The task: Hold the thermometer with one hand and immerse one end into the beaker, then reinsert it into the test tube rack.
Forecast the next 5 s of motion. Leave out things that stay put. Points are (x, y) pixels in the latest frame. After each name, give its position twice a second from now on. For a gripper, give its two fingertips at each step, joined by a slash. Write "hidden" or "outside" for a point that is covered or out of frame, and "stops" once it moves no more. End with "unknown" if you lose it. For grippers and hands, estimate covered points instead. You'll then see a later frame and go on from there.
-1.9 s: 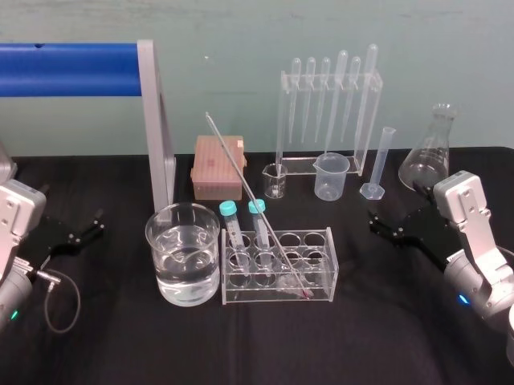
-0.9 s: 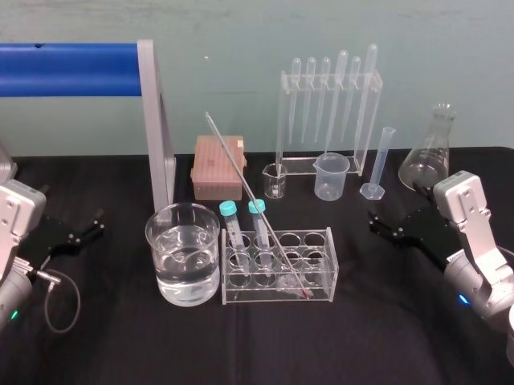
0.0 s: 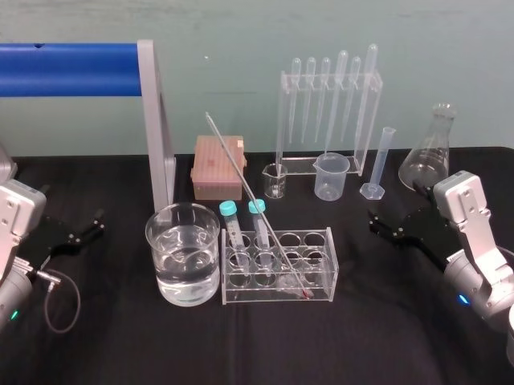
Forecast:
glass thermometer: (257, 205) (257, 205) (257, 205) (257, 205) (257, 205) (257, 205) (257, 205) (258, 205) (270, 154) (281, 104) (276, 65)
robot's right gripper: (369, 205)/(412, 182) (369, 208)/(412, 184) (332, 187)/(368, 164) (241, 176)/(269, 144) (207, 174)/(235, 144) (205, 173)/(234, 144) (209, 169)/(230, 147) (218, 161)/(225, 154) (223, 157)/(226, 154) (250, 109)/(252, 106) outside

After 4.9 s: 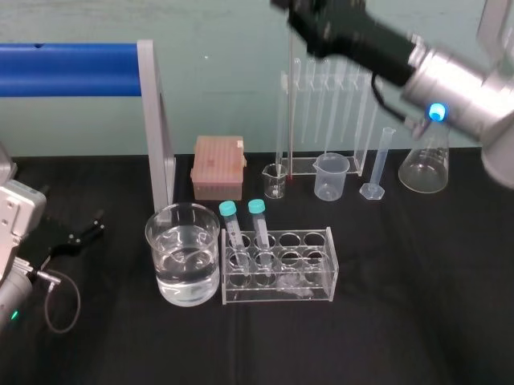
glass thermometer: (291, 64) (215, 67) (163, 91) (157, 148) (165, 181) (167, 185) stops
robot's right gripper: outside outside (116, 21)/(119, 19) (124, 99)/(126, 96) (133, 141)/(135, 138) (135, 138)/(137, 136) (133, 135)/(136, 132) (136, 135)/(138, 132) (136, 138)/(138, 136) stops

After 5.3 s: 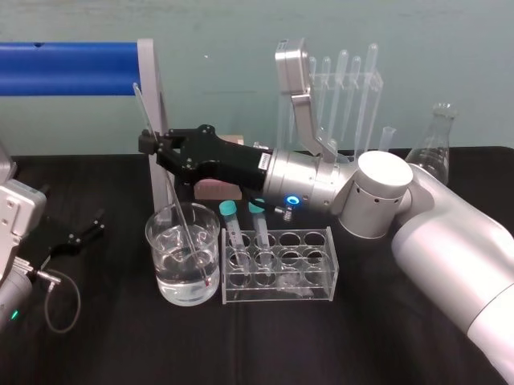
glass thermometer: (171, 184) (173, 178) (175, 176) (174, 178) (173, 180) (172, 182) (172, 181) (194, 69) (270, 85) (281, 132) (276, 166)
robot's right gripper: (138, 139)/(141, 136) (141, 132)/(143, 129) (143, 129)/(145, 126) (142, 130)/(144, 128) (141, 133)/(143, 131) (140, 136)/(142, 133) (139, 135)/(142, 132) outside (264, 5)/(266, 3) (263, 80)/(265, 77) (254, 119)/(256, 116)

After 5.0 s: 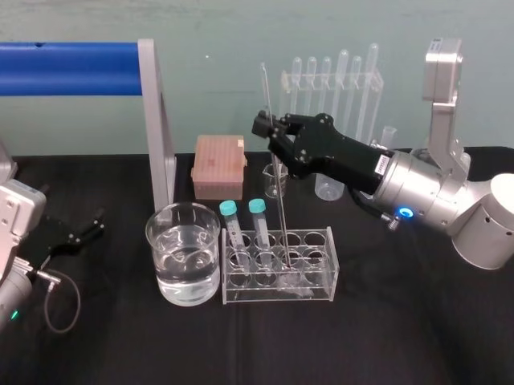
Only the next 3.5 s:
glass thermometer: (276, 166) (274, 195) (272, 200) (269, 202) (257, 207) stops
robot's right gripper: (254, 119)/(256, 116) (250, 150)/(252, 147) (244, 158)/(246, 155) (242, 159)/(246, 153) (233, 166)/(249, 143) (312, 108)/(351, 88) (358, 166)/(402, 151) (358, 164)/(402, 149)

